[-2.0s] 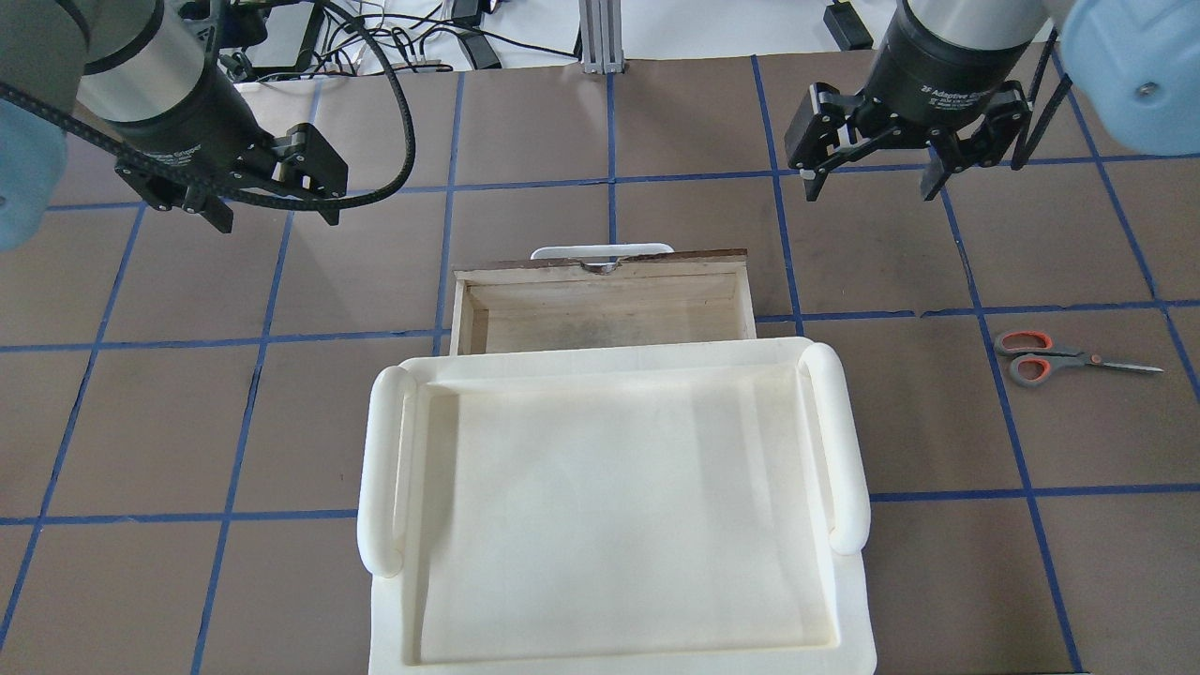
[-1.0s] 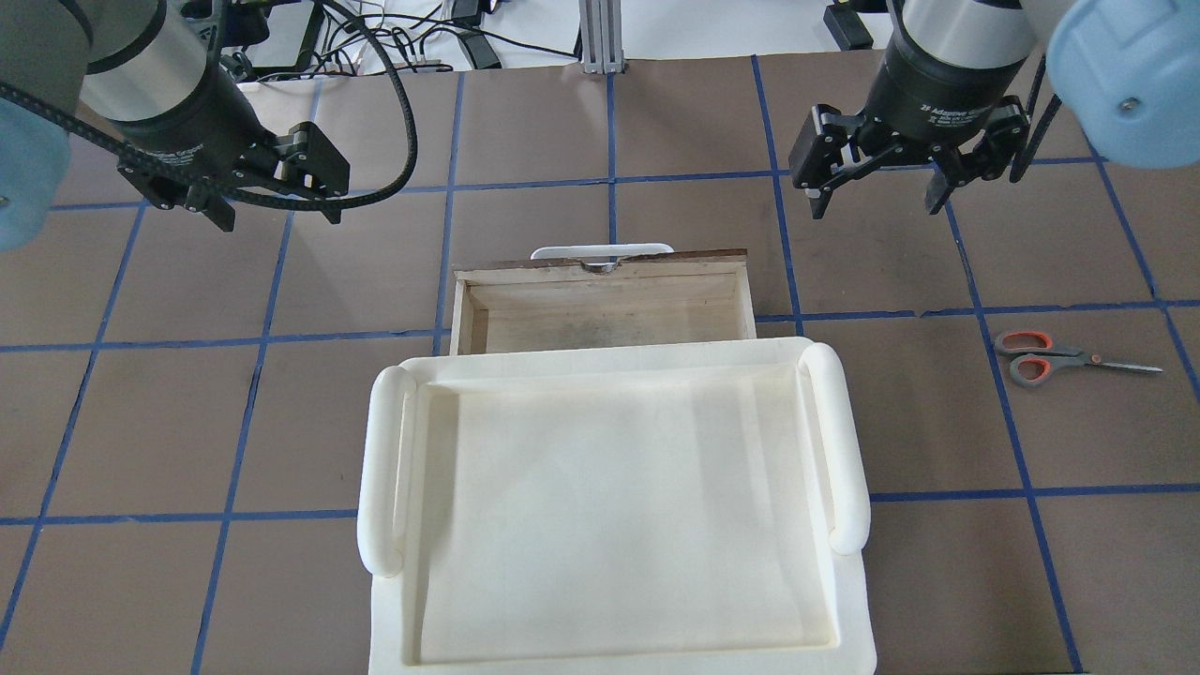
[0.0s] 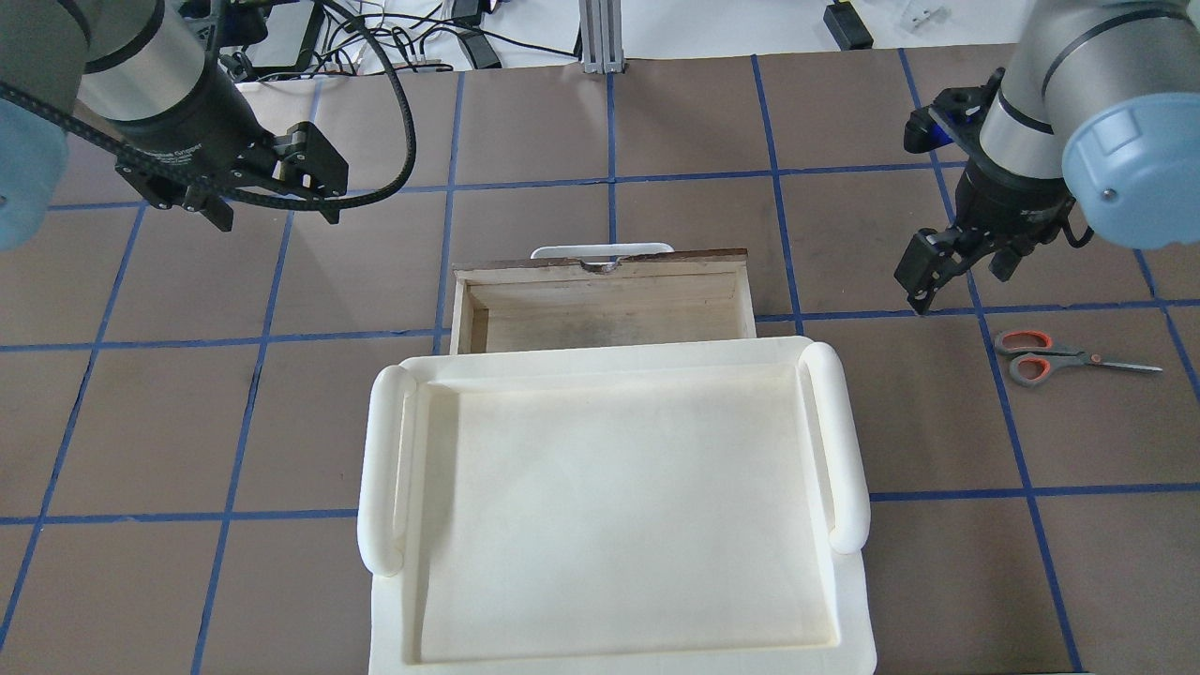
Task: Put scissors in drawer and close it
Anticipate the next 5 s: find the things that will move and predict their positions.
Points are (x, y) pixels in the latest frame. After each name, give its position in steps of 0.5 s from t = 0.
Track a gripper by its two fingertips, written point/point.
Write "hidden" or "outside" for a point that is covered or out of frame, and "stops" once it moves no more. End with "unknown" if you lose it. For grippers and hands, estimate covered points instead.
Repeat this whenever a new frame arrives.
orange and grey scissors: (1073, 360) (1073, 360) (1073, 360) (1073, 360) (1073, 360) (1073, 360) (1073, 361) (1073, 362) (1068, 321) (1063, 278) (1035, 227)
robot's right gripper: (949, 329)/(1019, 296) (1054, 363)/(1092, 311) (1115, 371)/(1115, 309) (1092, 387)/(1073, 323) (1077, 389)/(1057, 328) (1083, 379)/(1065, 325) (1074, 374)/(1062, 339) (1069, 368)/(1062, 345) (1075, 355)/(1068, 331) (1073, 323)/(1066, 299) (1035, 236)/(1027, 211)

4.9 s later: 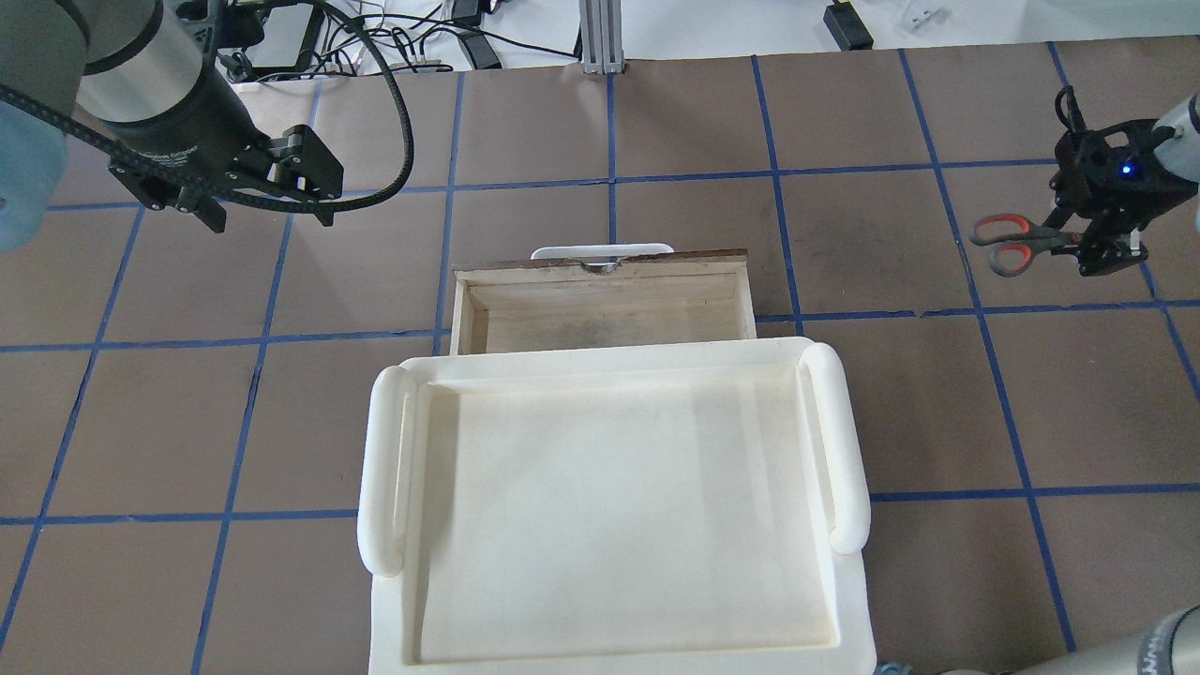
orange and grey scissors: (1059, 244) (941, 182) (786, 179) (693, 213) (614, 277) (592, 309) (591, 322) stops
robot's left gripper: (211, 216)/(315, 209) (210, 216)/(315, 209) (210, 216)/(314, 209) (210, 216)/(314, 209) (210, 216)/(314, 209) (210, 215)/(315, 209) (209, 216)/(313, 209) (209, 216)/(313, 210) (203, 215)/(308, 209) (165, 212)/(275, 213) (222, 207)/(322, 202)
robot's right gripper: (1050, 257)/(1042, 233) (945, 189)/(937, 163) (784, 193)/(774, 164) (663, 256)/(653, 228) (613, 299)/(606, 272) (600, 323)/(594, 297) (598, 328)/(592, 301) (605, 338)/(594, 267) (637, 283)/(645, 204) (715, 214)/(756, 137) (763, 181)/(837, 120)

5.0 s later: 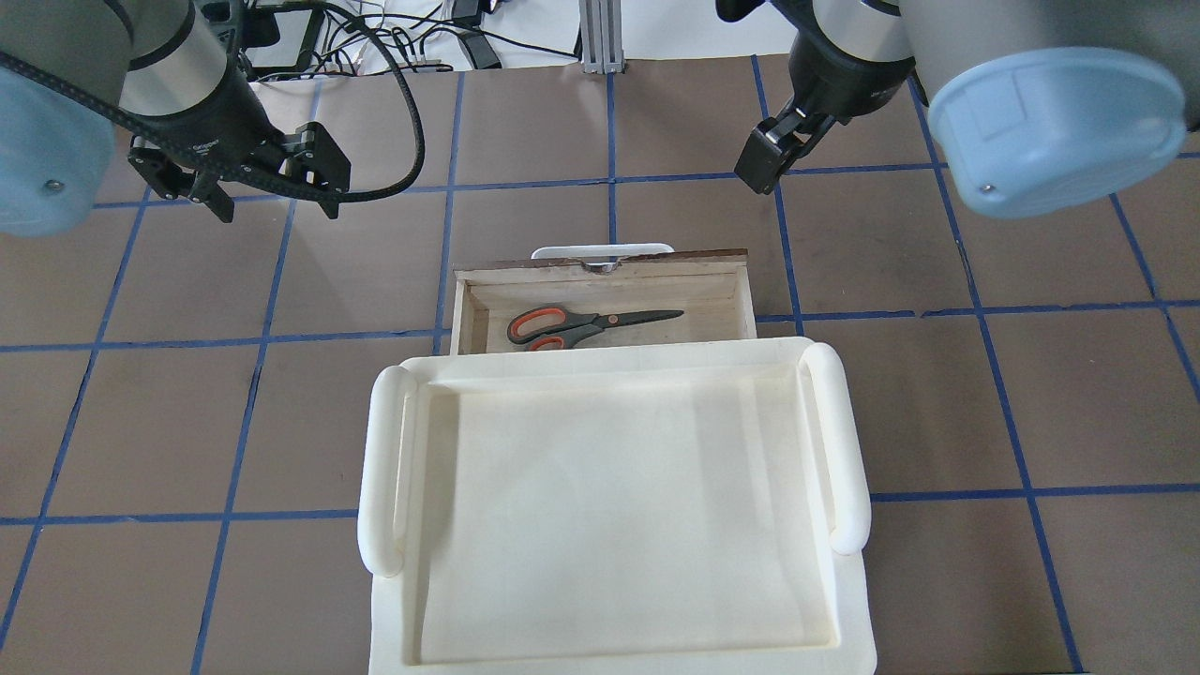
orange and grey scissors: (591, 328) (591, 328) (591, 328) (591, 328) (591, 328) (591, 328) (591, 331) (591, 341) (592, 358) hidden hidden
wooden drawer with white handle: (604, 315) (604, 315) (604, 315) (604, 315) (604, 315) (604, 315) (604, 318) (603, 328) (602, 344) (602, 356) (603, 374)
robot's left gripper: (226, 207)/(326, 202) (326, 195)/(416, 186) (414, 194)/(497, 183) (486, 212)/(560, 200) (516, 234)/(585, 222) (526, 250)/(595, 238) (522, 262)/(592, 250) (522, 272)/(594, 260) (516, 283)/(590, 271) (511, 295)/(587, 283) (504, 314)/(581, 303)
robot's right gripper: (763, 181)/(839, 121) (773, 205)/(869, 174) (778, 212)/(884, 194) (773, 197)/(880, 182) (771, 167)/(876, 154) (794, 158)/(901, 150) (801, 170)/(909, 163) stops

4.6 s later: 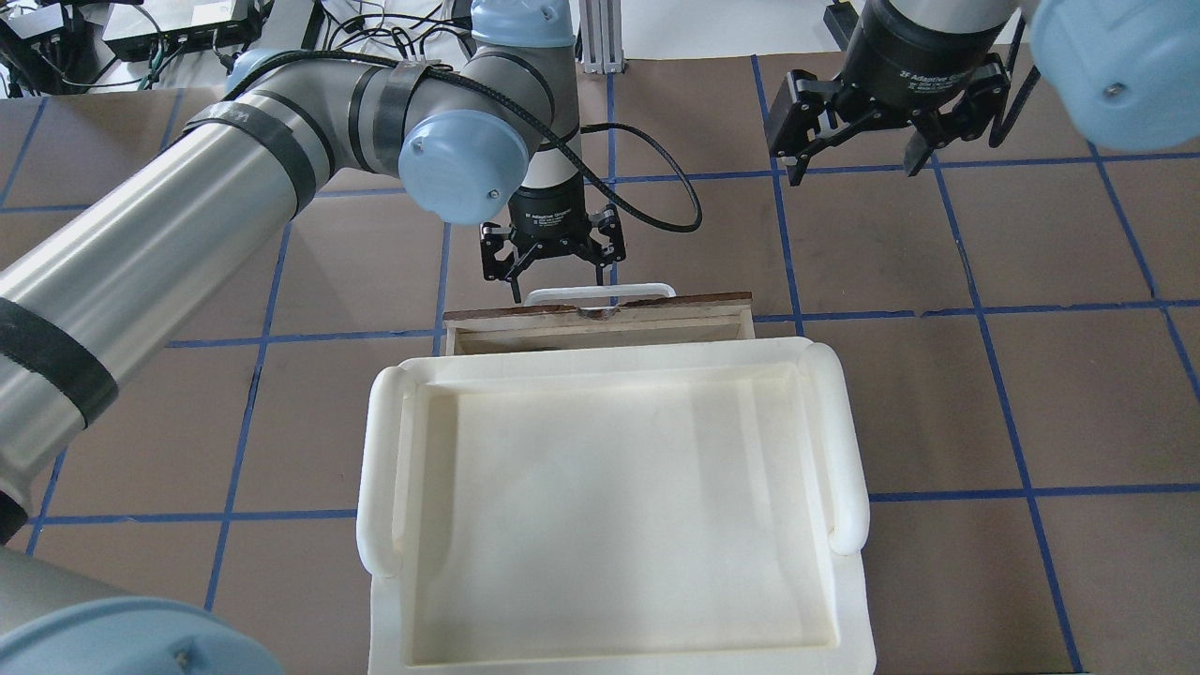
wooden drawer with white handle: (602, 358) (603, 379) (604, 400) (602, 414) hidden hidden hidden hidden hidden hidden hidden
robot's left gripper: (509, 299)/(585, 288) (503, 319)/(580, 307) (502, 336)/(581, 326) (499, 348)/(579, 339) (495, 356)/(576, 347) (496, 358)/(577, 350) (499, 361)/(579, 353) (497, 366)/(577, 358) (497, 341)/(577, 332) (455, 224)/(537, 210) (341, 134)/(431, 126)
robot's right gripper: (796, 175)/(903, 167) (801, 178)/(907, 166) (801, 179)/(906, 166) (801, 182)/(906, 169) (797, 202)/(899, 188) stops

